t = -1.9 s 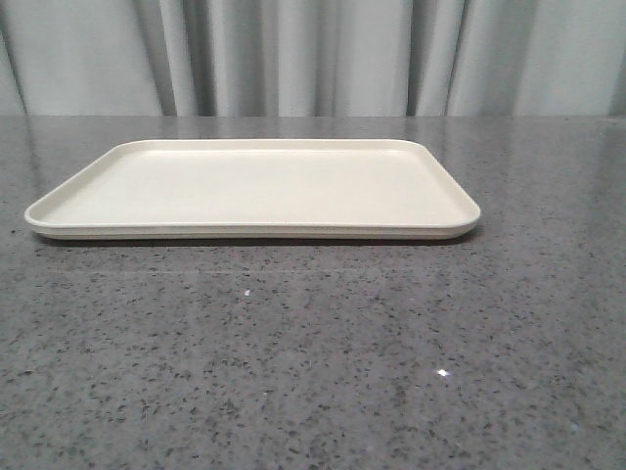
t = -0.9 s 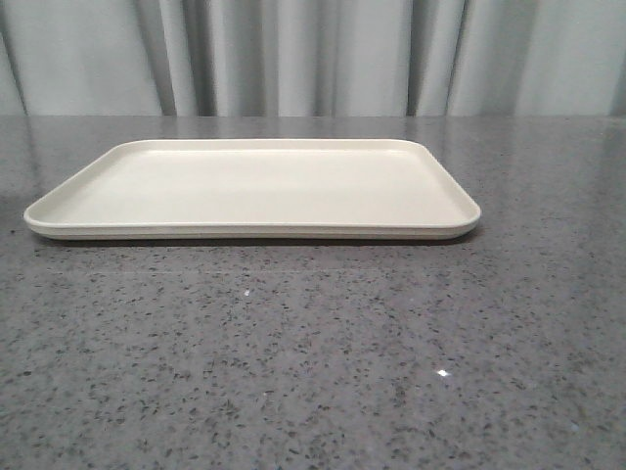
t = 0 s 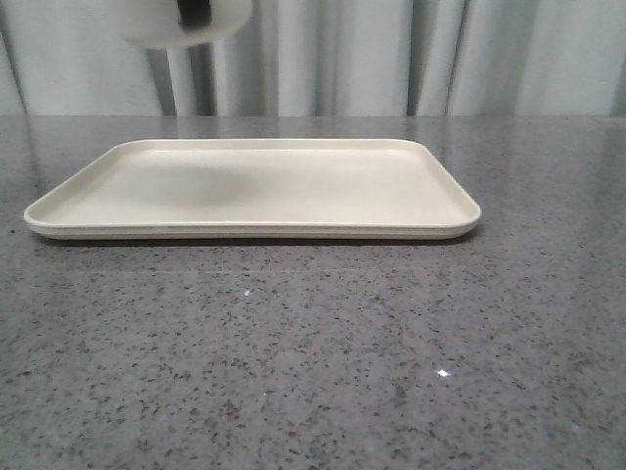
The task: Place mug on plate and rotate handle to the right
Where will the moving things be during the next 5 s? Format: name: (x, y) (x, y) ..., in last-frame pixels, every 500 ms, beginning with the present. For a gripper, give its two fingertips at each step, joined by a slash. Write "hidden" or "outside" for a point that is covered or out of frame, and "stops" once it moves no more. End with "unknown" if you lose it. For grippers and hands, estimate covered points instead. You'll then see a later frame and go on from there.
white smiley mug with black handle: (182, 8) (238, 98) (246, 132) (251, 137) stops
left gripper: outside (202, 46)/(187, 48) (213, 84)/(199, 86) (217, 89)/(202, 91) (217, 89)/(202, 91) (219, 90)/(201, 92) (225, 91)/(197, 96) outside outside outside outside

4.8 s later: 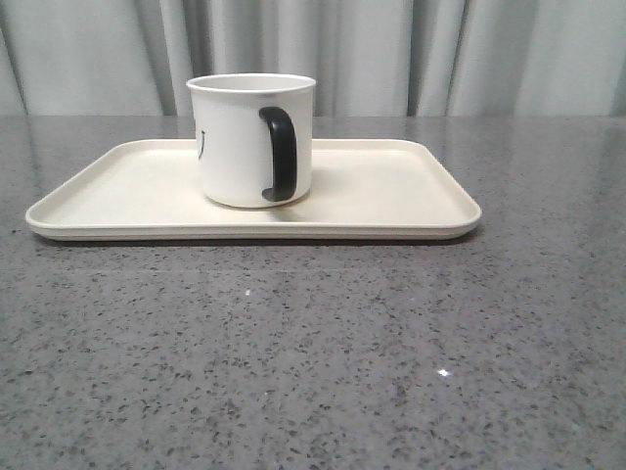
white smiley mug with black handle: (252, 139) (252, 139) (252, 139) (252, 139) (252, 139) (252, 139) (252, 139) (255, 139) (269, 140) (283, 99) (304, 24)
right gripper: outside outside outside outside (264, 47)/(315, 57) (265, 58)/(316, 68) (267, 77)/(318, 86) (270, 93)/(317, 101) (283, 95)/(310, 100) (291, 97)/(306, 99) outside

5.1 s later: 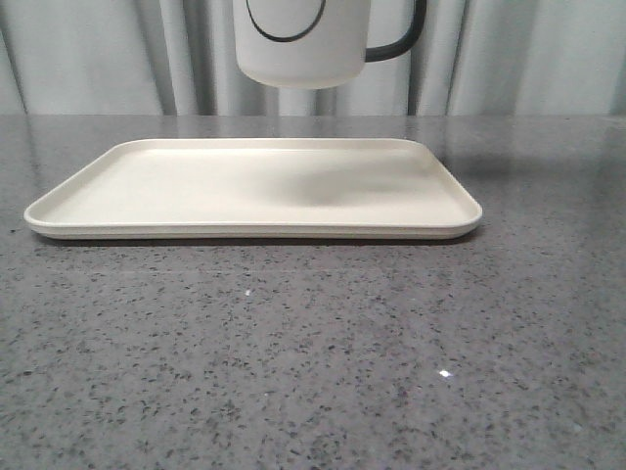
white smiley mug with black handle: (308, 20) (305, 66) (296, 98) (283, 119) (270, 140) (269, 143) (268, 146) (266, 145) (261, 141) (257, 142) (252, 144)
right gripper: outside (292, 40)/(308, 41) (286, 52)/(301, 53) (273, 74)/(288, 74) (260, 96)/(276, 96) (259, 99)/(275, 99) (258, 102)/(274, 102) (256, 101)/(272, 101) (252, 97)/(268, 97) outside outside

